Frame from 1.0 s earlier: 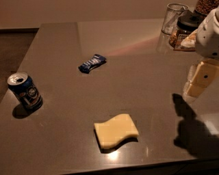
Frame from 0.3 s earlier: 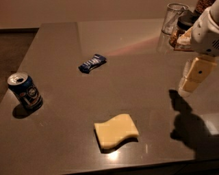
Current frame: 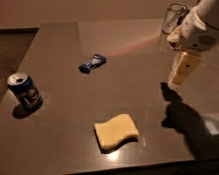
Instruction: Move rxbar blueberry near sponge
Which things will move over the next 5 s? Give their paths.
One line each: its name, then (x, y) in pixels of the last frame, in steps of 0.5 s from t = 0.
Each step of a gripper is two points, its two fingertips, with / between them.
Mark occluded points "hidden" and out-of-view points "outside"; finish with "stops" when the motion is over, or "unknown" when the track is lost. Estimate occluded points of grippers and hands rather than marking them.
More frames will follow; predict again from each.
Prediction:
blue rxbar blueberry bar: (92, 64) (92, 64) (92, 64) (92, 64) (92, 64) (91, 66) (90, 67) (94, 71) (98, 76) (102, 86) (105, 93)
robot gripper: (172, 87)/(168, 39) (146, 75)/(143, 36) (123, 71)/(120, 38) (106, 72)/(104, 42) (94, 76)/(94, 48) (92, 74)/(92, 58) (92, 71)/(91, 64) (96, 73)/(95, 67) (101, 80)/(99, 72) (107, 90)/(104, 81) (111, 96)/(108, 87)

